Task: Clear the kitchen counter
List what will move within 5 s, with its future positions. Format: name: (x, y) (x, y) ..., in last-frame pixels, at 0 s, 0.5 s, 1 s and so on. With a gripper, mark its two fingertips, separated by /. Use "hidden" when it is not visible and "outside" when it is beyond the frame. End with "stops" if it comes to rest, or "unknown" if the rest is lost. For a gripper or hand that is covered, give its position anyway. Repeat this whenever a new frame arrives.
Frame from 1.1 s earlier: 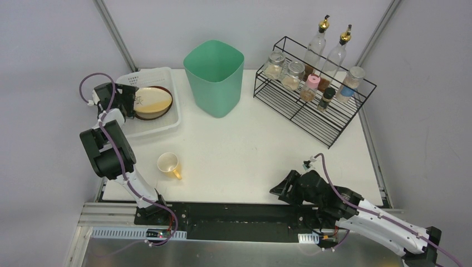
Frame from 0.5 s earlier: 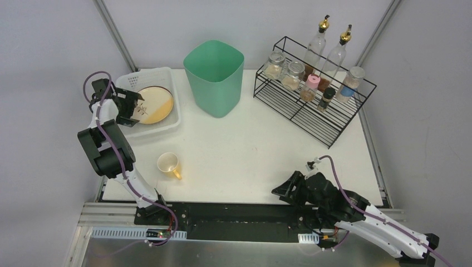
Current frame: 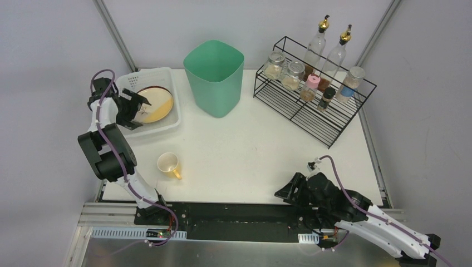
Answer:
yellow mug: (169, 165) (169, 165) (169, 165) (169, 165) (169, 165) (172, 165) (175, 154) (173, 122) (161, 107) (159, 109) (162, 112)
robot's left gripper: (142, 122)/(150, 104) (150, 129)/(161, 112) (157, 152)/(174, 140) (152, 162)/(170, 152) (157, 176)/(173, 164) (164, 174)/(170, 169) (168, 166)/(168, 165) (166, 125)/(166, 125) (151, 111)/(151, 110) (154, 117)/(154, 117) (159, 120)/(159, 119)
robot's right gripper: (276, 194)/(284, 199) (271, 195)/(280, 199) (268, 197)/(277, 200) (267, 198)/(276, 201) (267, 197)/(275, 200) (267, 198)/(275, 202) (266, 198)/(274, 202) (265, 199)/(274, 202) (268, 199)/(277, 202) stops

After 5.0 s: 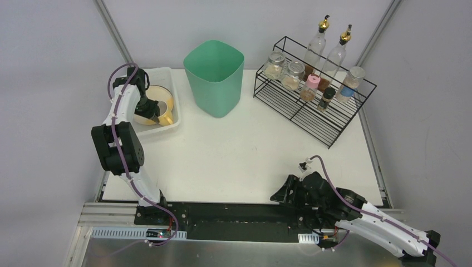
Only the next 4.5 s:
robot's left gripper: (159, 120)/(159, 119) (163, 121)/(164, 119) (164, 127)/(169, 120) (160, 126)/(168, 116) (152, 123)/(166, 105) (152, 130)/(170, 115) (173, 144)/(192, 137) (186, 154)/(203, 153) (205, 158)/(225, 165) (205, 153)/(227, 160)
robot's right gripper: (271, 199)/(280, 202) (272, 199)/(280, 203) (271, 199)/(280, 203) (271, 199)/(280, 203) (271, 198)/(282, 202) (270, 186)/(287, 189) (274, 171)/(294, 175) (277, 155)/(300, 159) (274, 149)/(298, 152) (278, 147)/(303, 150)

